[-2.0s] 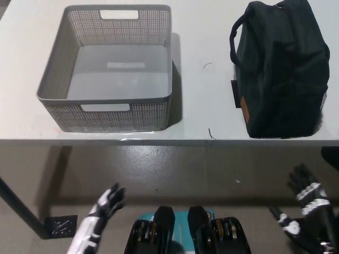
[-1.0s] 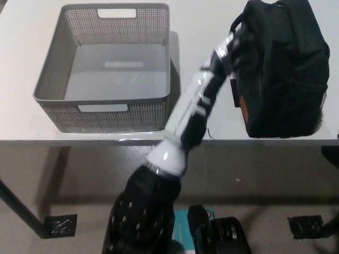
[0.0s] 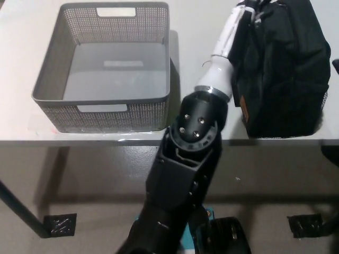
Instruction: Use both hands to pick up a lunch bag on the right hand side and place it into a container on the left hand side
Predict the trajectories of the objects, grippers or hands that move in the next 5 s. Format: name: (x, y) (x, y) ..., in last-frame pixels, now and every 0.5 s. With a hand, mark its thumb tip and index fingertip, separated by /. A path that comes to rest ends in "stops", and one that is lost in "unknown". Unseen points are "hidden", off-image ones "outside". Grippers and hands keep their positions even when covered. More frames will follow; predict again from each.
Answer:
dark green lunch bag: (282, 68) (282, 68) (282, 68) (283, 68) (285, 67) (284, 66) (255, 62) (234, 59) (236, 57) (247, 51) (264, 38)
left hand: (254, 4)/(268, 0) outside (209, 4)/(212, 4) (251, 26)/(249, 24) (262, 43)/(255, 43) (265, 47)/(257, 47) (244, 45)/(234, 44) (226, 38)/(211, 41) (230, 33)/(215, 37) (241, 23)/(226, 28) (258, 9)/(240, 13)
right hand: (334, 62)/(338, 56) (334, 48)/(338, 42) (330, 32)/(336, 30) (327, 42)/(326, 24) (332, 44)/(333, 28) (323, 58)/(326, 36) (285, 62)/(292, 41) (258, 64)/(265, 41) (259, 64)/(265, 32) (267, 49)/(274, 19) (282, 19)/(291, 2)

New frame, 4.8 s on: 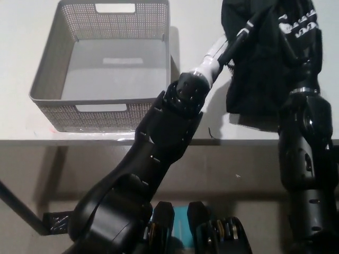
dark green lunch bag: (262, 44) (268, 30) (241, 5) (169, 8) (133, 19) (112, 32) (116, 42) (121, 43) stops
left hand: (258, 14)/(239, 21) (259, 0)/(241, 0) outside outside outside (59, 4)/(64, 6) (43, 27)/(53, 26) (16, 77)/(36, 65) (53, 144)/(74, 114) (82, 199)/(113, 168) (75, 232)/(101, 212)
right hand: (278, 31)/(286, 3) (290, 3)/(299, 0) outside outside outside (116, 8)/(133, 0) (158, 45)/(169, 22) (224, 95)/(231, 58) (242, 149)/(267, 95) (252, 230)/(278, 177) (246, 253)/(265, 208)

